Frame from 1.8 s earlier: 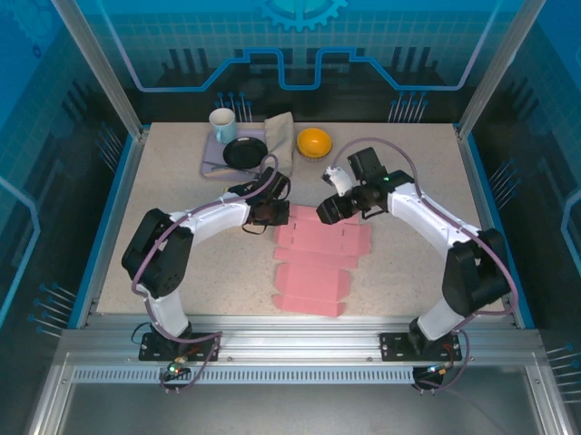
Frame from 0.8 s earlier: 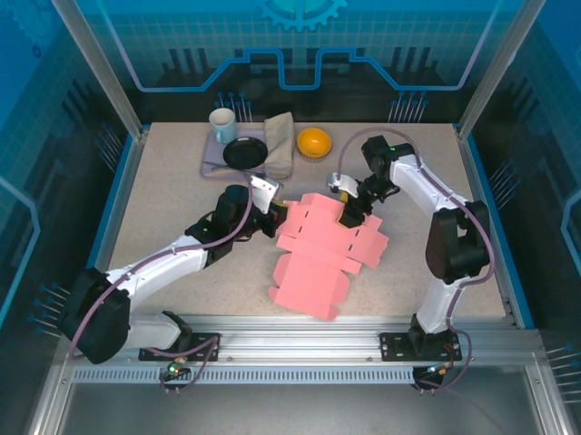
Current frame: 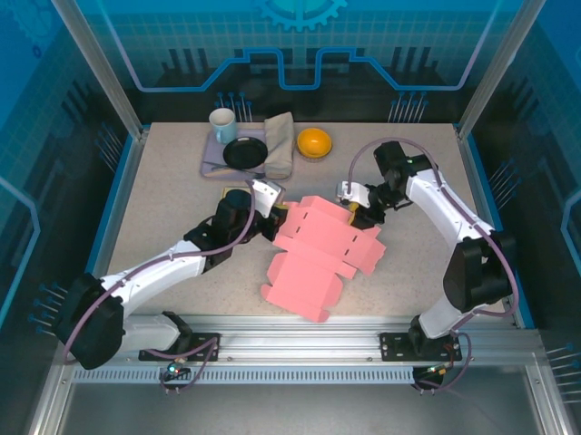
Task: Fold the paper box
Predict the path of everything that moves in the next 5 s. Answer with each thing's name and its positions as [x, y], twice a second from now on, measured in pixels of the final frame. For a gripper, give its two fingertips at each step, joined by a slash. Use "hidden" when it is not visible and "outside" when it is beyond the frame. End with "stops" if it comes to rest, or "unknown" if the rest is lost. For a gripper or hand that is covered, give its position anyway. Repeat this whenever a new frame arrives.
pink paper box: [319, 254] [319, 255] [323, 256] [326, 258] [324, 259] [324, 259] [323, 255] [320, 251] [318, 246] [314, 234] [315, 229]
robot's left gripper: [286, 208]/[287, 208] [273, 204]/[283, 209] [234, 193]/[259, 199] [271, 201]/[290, 210] [283, 210]/[299, 220] [294, 207]/[308, 217] [269, 211]/[284, 217] [276, 230]/[281, 231] [275, 228]/[275, 228] [268, 207]/[268, 207] [248, 214]/[265, 216]
robot's right gripper: [350, 224]/[350, 216] [351, 220]/[351, 220] [353, 219]/[353, 219] [350, 219]/[350, 219] [348, 220]/[348, 220] [347, 221]/[347, 221] [346, 216]/[346, 216] [346, 216]/[346, 216] [344, 214]/[344, 214] [332, 191]/[332, 191] [344, 192]/[344, 192]

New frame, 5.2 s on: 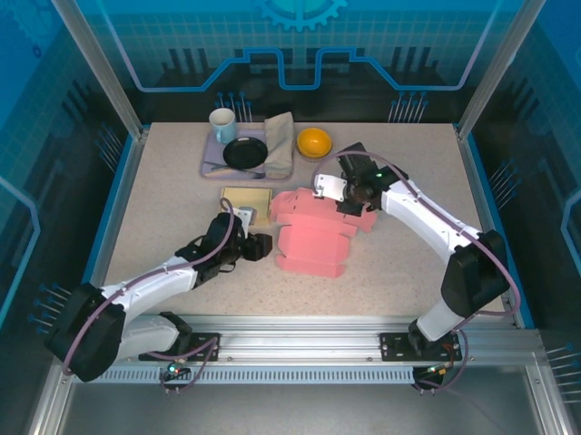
pink paper box: [317, 229] [308, 238] [308, 238] [308, 233] [303, 231] [304, 234] [316, 243] [321, 253] [326, 256] [329, 257] [330, 257]
robot's left gripper: [253, 237]/[269, 239] [265, 221]/[280, 227] [268, 221]/[280, 226] [276, 227]/[278, 227] [281, 222]/[288, 223] [254, 208]/[268, 212] [247, 214]/[262, 217] [260, 226]/[272, 231] [271, 243]/[282, 248] [278, 239]/[289, 245] [283, 243]/[293, 249]
robot's right gripper: [342, 198]/[342, 198] [338, 207]/[338, 207] [339, 205]/[339, 205] [342, 202]/[342, 202] [335, 202]/[335, 202] [339, 202]/[339, 202] [340, 204]/[340, 204] [335, 212]/[335, 212] stops

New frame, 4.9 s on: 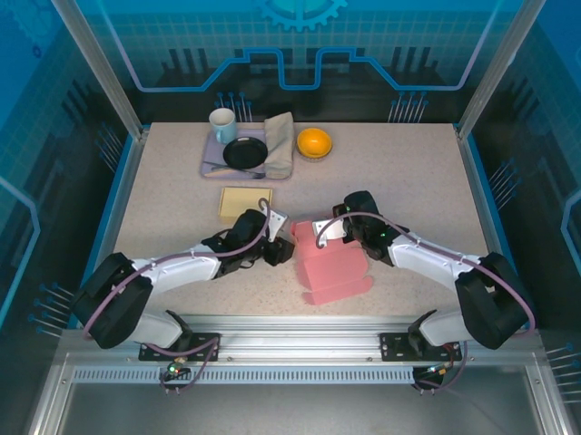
pink paper box: [330, 257] [330, 255] [330, 254] [325, 251] [323, 252] [319, 250] [315, 248] [313, 249] [312, 249] stops
robot's left gripper: [281, 241]/[292, 247] [287, 241]/[298, 247] [289, 238]/[301, 244] [285, 234]/[299, 239] [287, 229]/[300, 234] [288, 228]/[293, 230] [285, 224]/[287, 225] [281, 221]/[283, 221] [284, 222]/[285, 223] [284, 223]/[289, 226] [281, 227]/[289, 232]
robot's right gripper: [336, 212]/[336, 212] [334, 211]/[334, 211] [334, 211]/[334, 211] [335, 213]/[335, 213] [335, 214]/[335, 214] [335, 213]/[335, 213] [333, 211]/[333, 211] [333, 218]/[333, 206] [328, 224]/[329, 212] stops

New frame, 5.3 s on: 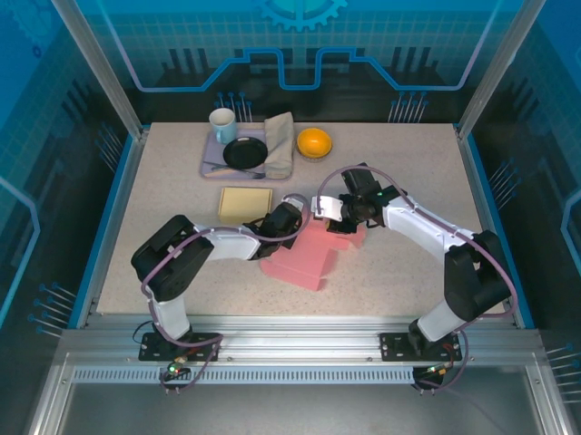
robot's left gripper: [284, 223]/[285, 224] [283, 223]/[284, 224] [277, 221]/[284, 224] [273, 216]/[285, 220] [280, 214]/[282, 214] [276, 215]/[281, 217] [277, 215]/[279, 216] [277, 218]/[278, 219] stops
robot's right gripper: [328, 225]/[329, 216] [330, 224]/[331, 215] [331, 223]/[332, 215] [331, 223]/[332, 215] [330, 222]/[331, 214] [331, 222]/[333, 214] [331, 202]/[336, 194] [336, 188]/[345, 188] [321, 205]/[331, 207] [324, 213]/[335, 215] [318, 210]/[324, 212]

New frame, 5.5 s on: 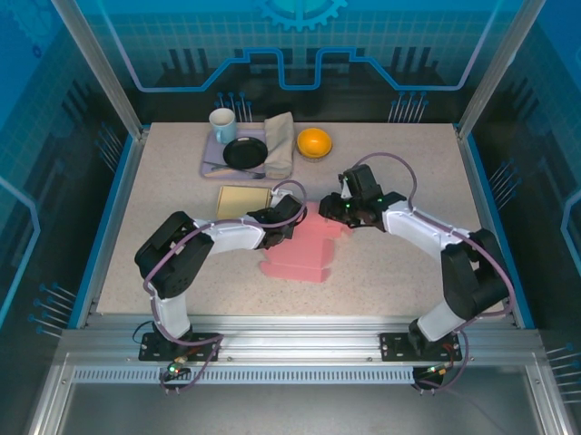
robot's right gripper: [322, 210]/[329, 212] [331, 214]/[337, 216] [342, 220]/[350, 222] [343, 230]/[350, 233] [336, 231]/[343, 234] [321, 224]/[328, 227] [316, 223]/[323, 225] [312, 222]/[320, 223] [316, 222]/[326, 224] [361, 192]/[374, 190] [360, 214]/[368, 204]

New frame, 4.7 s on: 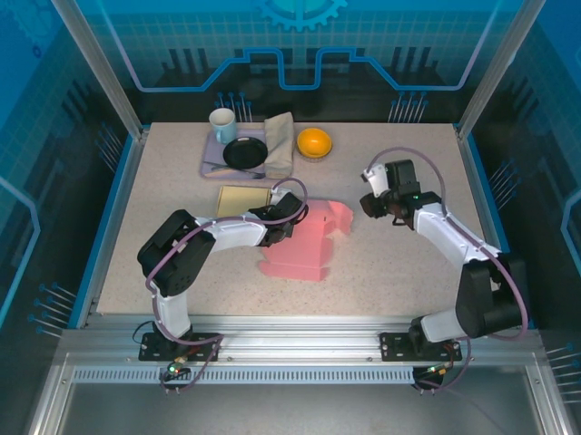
robot's right gripper: [366, 202]/[378, 195] [352, 219]/[358, 208] [338, 224]/[342, 212] [332, 225]/[336, 213] [331, 221]/[338, 211] [327, 222]/[334, 212] [324, 231]/[330, 220] [320, 225]/[328, 215] [316, 219]/[327, 211] [320, 217]/[331, 209] [326, 211]/[334, 206]

